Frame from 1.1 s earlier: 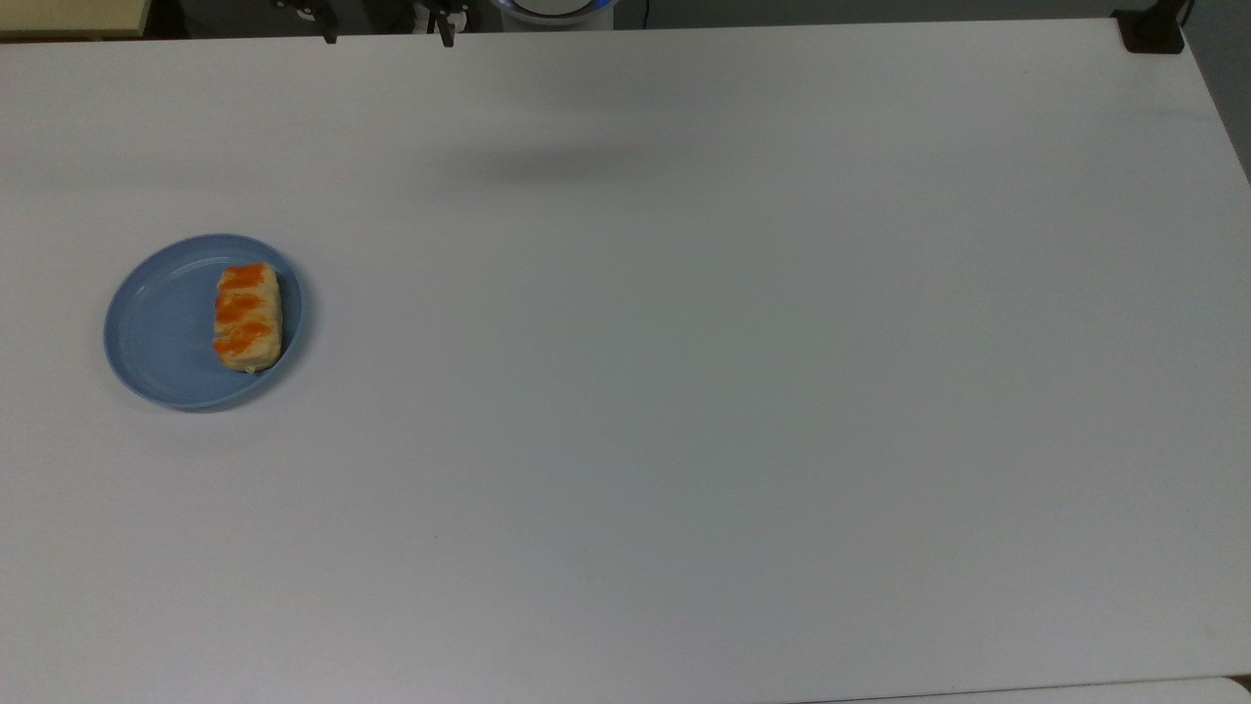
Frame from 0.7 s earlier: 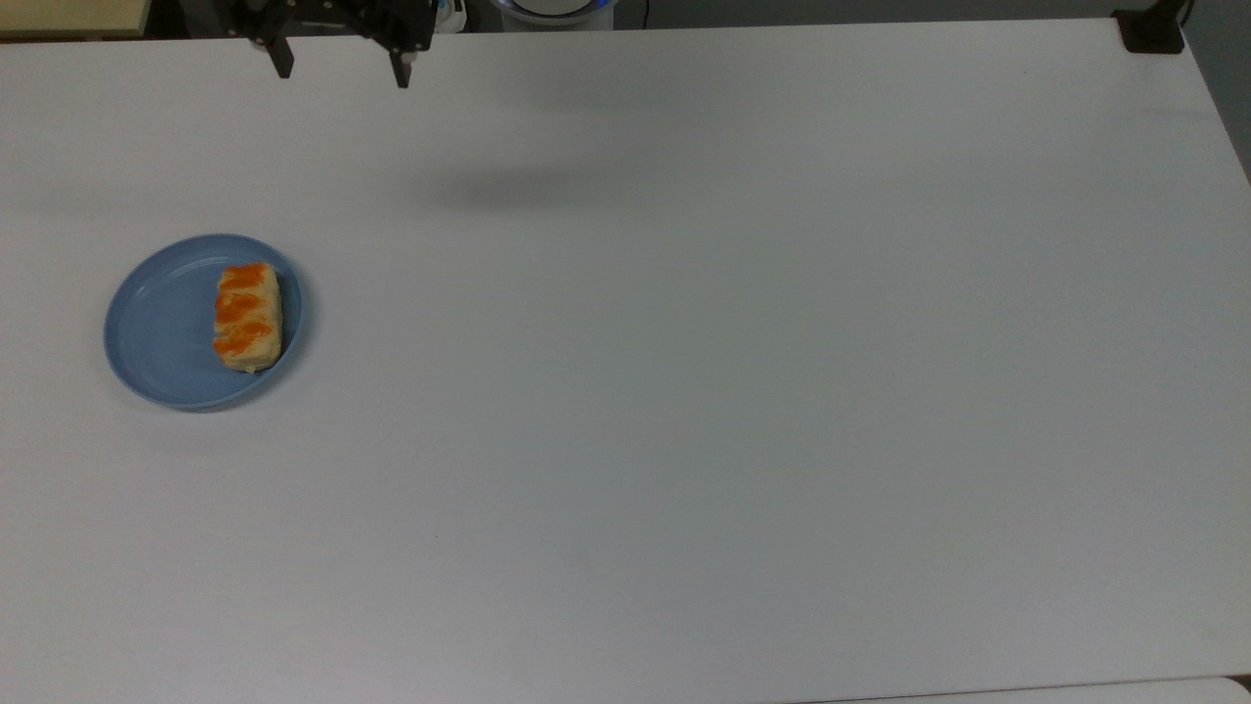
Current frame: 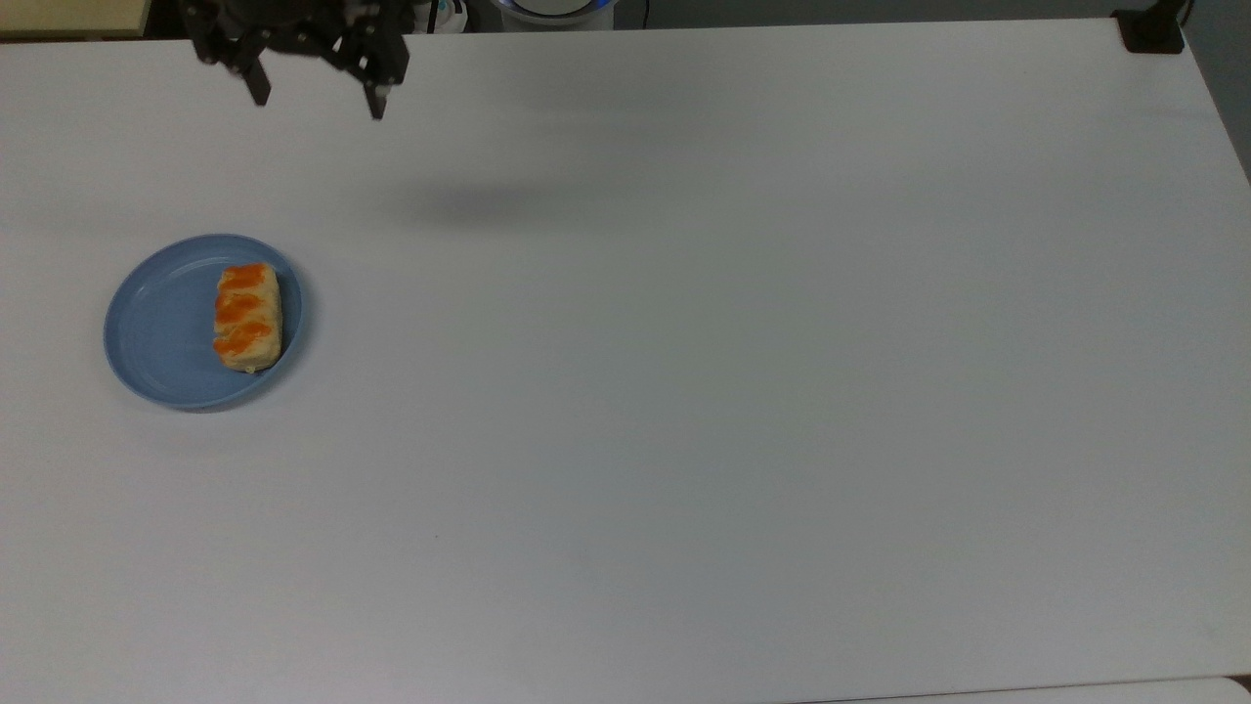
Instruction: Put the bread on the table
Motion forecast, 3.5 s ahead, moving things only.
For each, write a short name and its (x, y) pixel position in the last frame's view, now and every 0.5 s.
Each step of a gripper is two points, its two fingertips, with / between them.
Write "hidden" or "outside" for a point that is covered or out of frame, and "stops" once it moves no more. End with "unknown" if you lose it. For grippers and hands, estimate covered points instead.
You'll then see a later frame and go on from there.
golden-brown bread: (248, 317) (248, 317) (248, 317) (244, 319) (244, 309) (360, 227) (476, 204) (489, 203)
gripper: (266, 104)/(371, 117) (188, 238)/(280, 262) (165, 268)/(256, 284) (205, 316)/(283, 328) (220, 313)/(247, 317) (343, 218)/(375, 218) (474, 196)/(506, 193) (446, 192)/(526, 186)

